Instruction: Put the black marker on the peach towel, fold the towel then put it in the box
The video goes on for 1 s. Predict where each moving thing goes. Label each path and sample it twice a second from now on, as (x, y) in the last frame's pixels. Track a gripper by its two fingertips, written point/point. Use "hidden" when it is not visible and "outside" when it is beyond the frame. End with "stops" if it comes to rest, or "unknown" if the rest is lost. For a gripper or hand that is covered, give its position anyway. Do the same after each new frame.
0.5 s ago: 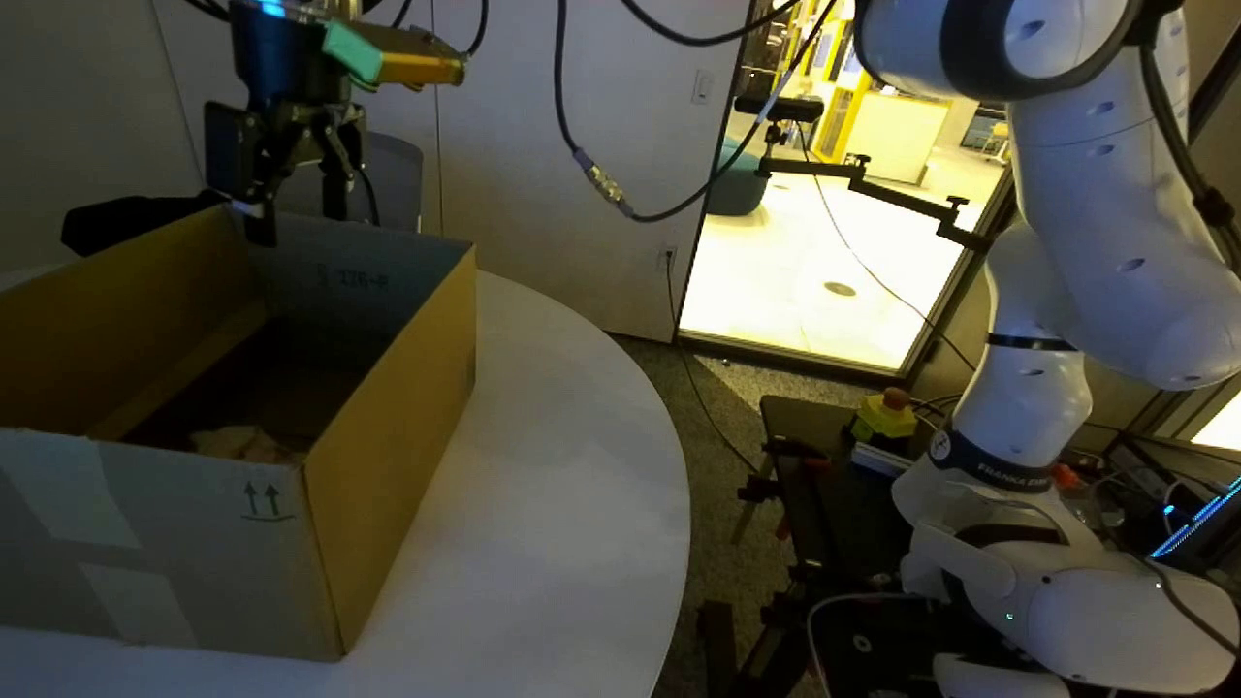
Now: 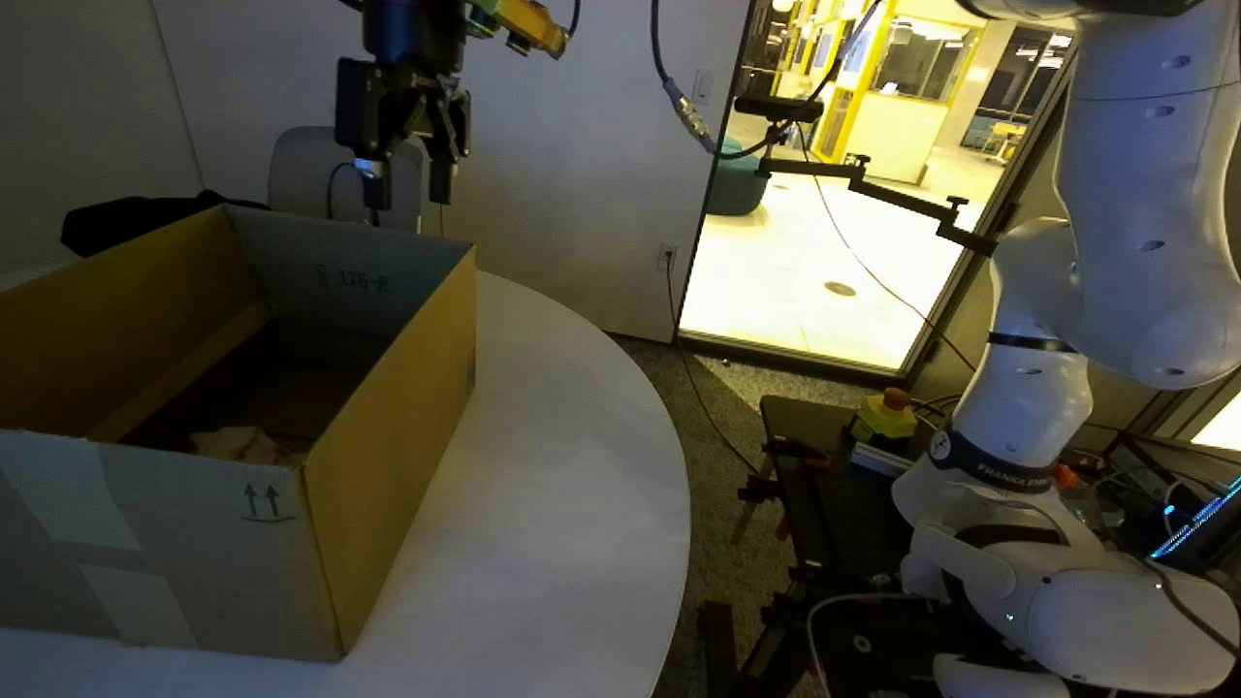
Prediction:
gripper: (440, 201)/(384, 208) (562, 213)/(525, 214) (721, 247)/(722, 266)

